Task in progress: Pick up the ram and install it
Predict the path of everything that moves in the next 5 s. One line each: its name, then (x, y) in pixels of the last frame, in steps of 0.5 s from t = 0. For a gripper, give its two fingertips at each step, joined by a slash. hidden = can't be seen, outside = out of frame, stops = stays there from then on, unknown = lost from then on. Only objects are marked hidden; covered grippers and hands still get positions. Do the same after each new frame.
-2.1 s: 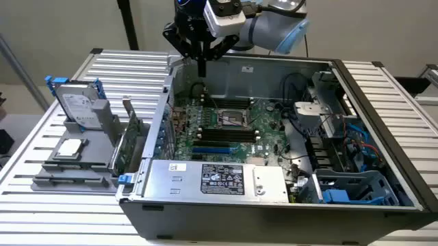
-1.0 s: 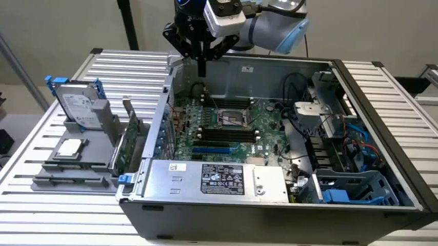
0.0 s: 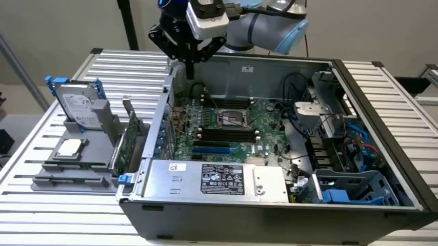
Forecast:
gripper: (191, 78)/(191, 78) (179, 81)/(179, 81) (166, 83)/(166, 83) (153, 85)/(153, 85) (140, 88)/(140, 88) (127, 91)/(127, 91) (114, 93)/(114, 93) (101, 96)/(101, 96) (88, 99)/(88, 99) (76, 102)/(76, 102) (63, 104)/(63, 104)

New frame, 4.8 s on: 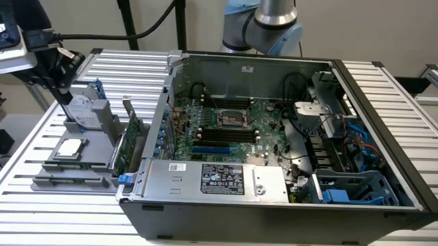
gripper: (68, 103)/(68, 103) (55, 106)/(55, 106) (43, 108)/(43, 108) (37, 111)/(37, 111) (34, 115)/(34, 115) (34, 118)/(34, 118) stops

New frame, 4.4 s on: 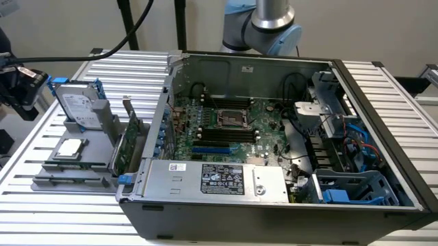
gripper: (35, 119)/(35, 119) (36, 120)/(36, 120) (37, 121)/(37, 121) (38, 123)/(38, 123) (39, 125)/(39, 125) (40, 127)/(40, 127) (41, 129)/(41, 129) (42, 131)/(42, 131) (43, 133)/(43, 133) (44, 135)/(44, 135) (45, 137)/(45, 137)

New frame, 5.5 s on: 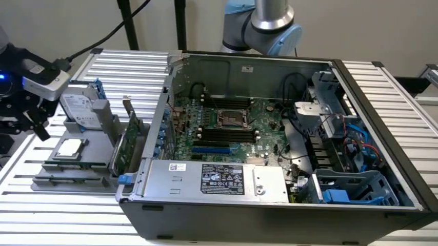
gripper: (47, 139)/(47, 139) (48, 141)/(48, 141) (49, 142)/(49, 142) (50, 144)/(50, 144) (50, 145)/(50, 145) (51, 147)/(51, 147) (53, 149)/(53, 149) (54, 151)/(54, 151) (65, 134)/(39, 169) (66, 137)/(41, 173) (67, 141)/(44, 177)

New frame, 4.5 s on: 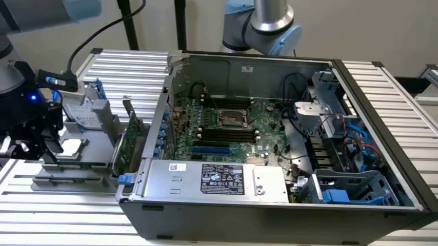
gripper: (66, 137)/(41, 173) (67, 141)/(44, 177) (69, 146)/(46, 183) (71, 151)/(50, 188) (74, 154)/(54, 191) (76, 156)/(57, 193) (78, 159)/(60, 195) (80, 160)/(62, 196) (81, 161)/(63, 197) (81, 162)/(64, 198) (75, 182)/(75, 182)

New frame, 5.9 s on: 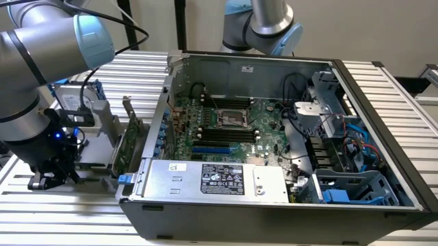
green RAM stick: (70, 179) (70, 179) (70, 179) (68, 177) (64, 173) (60, 168) (61, 163) (61, 158) (62, 152) (63, 147) (69, 142)
gripper: (75, 182)/(75, 182) (75, 182)/(75, 182) (75, 182)/(75, 182) (74, 180)/(74, 180) (70, 176)/(70, 176) (66, 170)/(66, 170) (61, 164)/(61, 164) (62, 159)/(62, 159) (64, 154)/(64, 154) (69, 149)/(69, 149) (74, 144)/(74, 144)

